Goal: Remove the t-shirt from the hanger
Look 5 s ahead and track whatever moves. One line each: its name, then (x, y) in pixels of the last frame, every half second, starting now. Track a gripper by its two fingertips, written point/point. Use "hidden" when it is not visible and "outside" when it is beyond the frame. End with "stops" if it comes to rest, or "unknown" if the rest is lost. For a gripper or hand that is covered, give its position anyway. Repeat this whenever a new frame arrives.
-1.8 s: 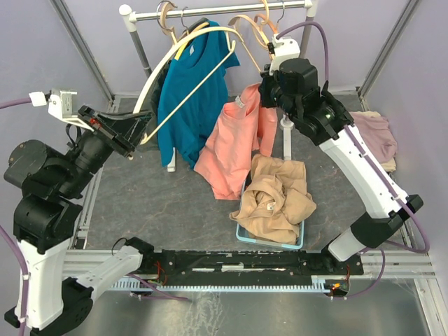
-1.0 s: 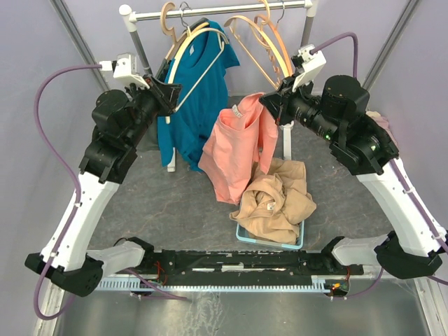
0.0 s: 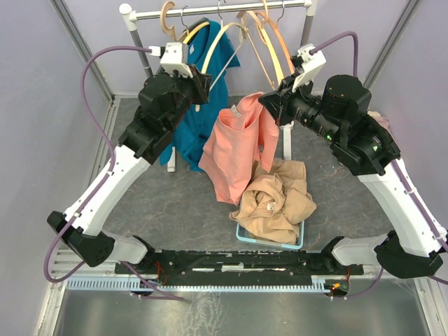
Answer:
salmon pink t-shirt: (239, 145) (243, 142) (253, 134) (267, 118) (279, 112) (295, 126) (314, 145) (307, 168) (290, 187) (285, 193) (283, 193)
cream hanger: (219, 56) (226, 58) (233, 57) (231, 63) stops
robot's left gripper: (207, 75)/(210, 75) (217, 78)/(221, 78) (203, 80)/(228, 81) (183, 94)/(208, 93) (175, 97)/(201, 97) (172, 97)/(199, 96) (168, 98)/(194, 96) (166, 98)/(193, 96) (161, 97)/(187, 94) stops
robot's right gripper: (262, 98)/(262, 98) (265, 93)/(265, 93) (276, 79)/(276, 79) (297, 49)/(297, 49) (318, 40)/(318, 40) (357, 42)/(357, 42) (398, 67)/(398, 67) (353, 107)/(353, 107) (306, 133)/(306, 133) (284, 158)/(284, 158) (282, 172)/(282, 172)

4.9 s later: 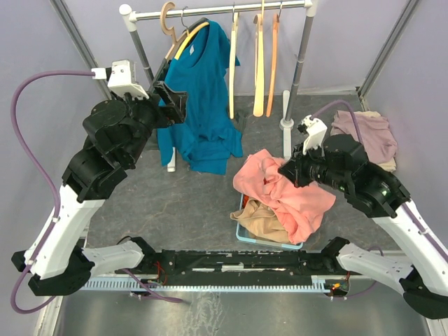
robot's left gripper: (158, 97)/(185, 94) (157, 93)/(185, 89) (158, 90)/(190, 86) (157, 82)/(190, 77) (162, 81)/(194, 76) (166, 69)/(199, 64) (156, 60)/(188, 53) (162, 60)/(189, 55) (171, 60)/(191, 57) (173, 63)/(189, 61) (173, 72)/(184, 71)
robot's right gripper: (280, 170)/(280, 170) (285, 187)/(285, 187) (273, 199)/(273, 199) (266, 200)/(272, 198) (273, 183)/(292, 179) (275, 139)/(305, 128) (265, 110)/(295, 97) (268, 107)/(299, 94) (273, 108)/(304, 95) stops

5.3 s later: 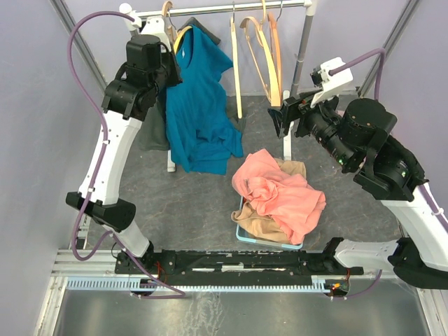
cream hanger: (236, 65) (236, 65) (236, 65) (235, 66) (235, 66) (236, 66) (238, 65) (240, 63) (243, 60) stops
teal t-shirt: (202, 107) (203, 107) (200, 111) (197, 114) (195, 123) (193, 132) (192, 136) (191, 139) (192, 140) stops
yellow hanger: (188, 57) (190, 56) (188, 60) (187, 65) (188, 75) (190, 84) (192, 89) (193, 93) (193, 96) (194, 96) (191, 91)
robot's left gripper: (174, 70)/(179, 69) (179, 68)/(184, 68) (178, 67)/(183, 67) (174, 76)/(179, 76) (170, 97)/(174, 98) (170, 109)/(174, 111) (171, 115)/(175, 117) (170, 122)/(174, 123) (171, 122)/(175, 123) (175, 116)/(179, 116) (175, 109)/(179, 110)
robot's right gripper: (270, 108)/(301, 95) (267, 108)/(298, 95) (258, 102)/(287, 89) (242, 90)/(269, 77) (221, 84)/(244, 75) (212, 75)/(230, 69) (209, 74)/(224, 69) (213, 69)/(223, 67) (217, 67)/(217, 67) (200, 74)/(200, 74) (187, 85)/(187, 85)

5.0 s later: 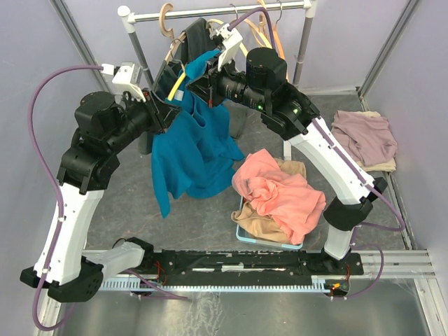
teal t-shirt: (195, 138) (195, 138) (195, 140) (196, 142) (196, 142) (197, 142) (197, 142) (199, 148) (199, 151) (199, 149) (199, 146)
yellow hanger: (190, 91) (192, 93) (194, 96) (196, 97) (197, 96) (198, 95) (198, 95) (200, 102) (200, 106) (201, 105) (202, 101)
robot's left gripper: (176, 108)/(180, 108) (176, 114)/(179, 114) (177, 116)/(181, 117) (181, 116)/(185, 117) (182, 113)/(186, 114) (185, 113)/(189, 114) (186, 113)/(189, 114) (178, 118)/(185, 120) (167, 122)/(178, 126) (157, 139)/(169, 142) (155, 157)/(168, 159)
robot's right gripper: (186, 87)/(187, 87) (189, 88)/(198, 82) (196, 78)/(210, 68) (190, 72)/(205, 61) (183, 77)/(198, 66) (187, 72)/(190, 70) (190, 70)/(190, 70) (189, 78)/(189, 78) (197, 79)/(197, 79) (200, 74)/(200, 74) (204, 69)/(204, 69)

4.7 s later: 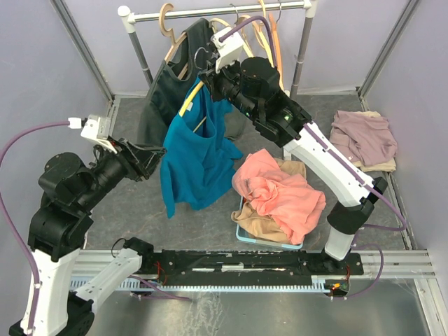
cream hanger: (245, 59) (248, 56) (251, 54) (254, 52) (255, 51) (255, 51) (255, 51) (255, 51) (253, 52) stops
teal t-shirt: (199, 148) (199, 145) (198, 145) (196, 148) (197, 148) (201, 144) (201, 144) (201, 145) (200, 147) (201, 147) (213, 140)
peach wooden hanger: (267, 56) (272, 54) (278, 53) (282, 52) (283, 51) (283, 51) (283, 51) (283, 51) (282, 52) (280, 52) (278, 53)
orange hanger: (276, 62) (280, 60) (285, 59) (288, 58) (288, 57) (288, 57) (288, 57) (288, 57) (288, 57) (285, 58) (284, 58)
robot's left gripper: (154, 147)/(167, 149) (156, 163)/(169, 164) (161, 169)/(161, 169) (153, 181)/(153, 181) (146, 184)/(147, 184) (152, 158)/(162, 158) (158, 152)/(168, 152) (166, 154)/(166, 154) (158, 167)/(158, 167) (156, 177)/(156, 177) (152, 171)/(164, 172)
robot's right gripper: (202, 72)/(202, 72) (205, 65)/(205, 65) (203, 61)/(203, 61) (212, 54)/(212, 54) (212, 54)/(212, 54) (212, 56)/(212, 56) (212, 56)/(212, 56) (211, 57)/(211, 57) stops

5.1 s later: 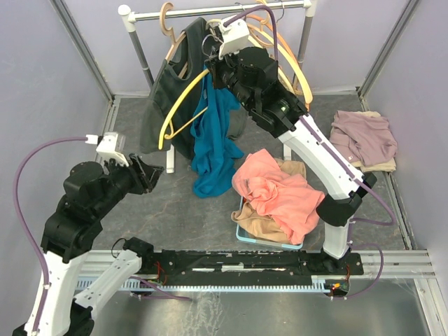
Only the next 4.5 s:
cream hanger: (251, 54) (248, 55) (248, 55) (248, 55) (247, 56) (245, 56) (246, 56) (244, 58) stops
teal t-shirt: (215, 139) (214, 142) (214, 143) (214, 143) (216, 145) (223, 154) stops
yellow hanger: (195, 103) (195, 110) (194, 114) (192, 116) (192, 117) (186, 114) (184, 112) (186, 91) (188, 70) (191, 62)
peach wooden hanger: (278, 53) (275, 54) (273, 55) (272, 55) (272, 55) (274, 54) (274, 54) (272, 55) (270, 56) (267, 56)
robot's left gripper: (151, 167)/(163, 168) (151, 148)/(168, 149) (162, 129)/(180, 130) (173, 129)/(176, 130) (169, 129)/(173, 130) (160, 129)/(164, 130) (157, 127)/(161, 127) (163, 107)/(166, 107) (165, 85)/(168, 85) (169, 77)/(173, 77)
robot's right gripper: (208, 60)/(208, 60) (207, 66)/(207, 66) (202, 72)/(202, 72) (202, 73)/(202, 73) (197, 76)/(205, 72) (209, 71)/(224, 64) (220, 94)/(235, 86) (243, 107)/(258, 100) (244, 111)/(260, 104) (243, 112)/(259, 104)

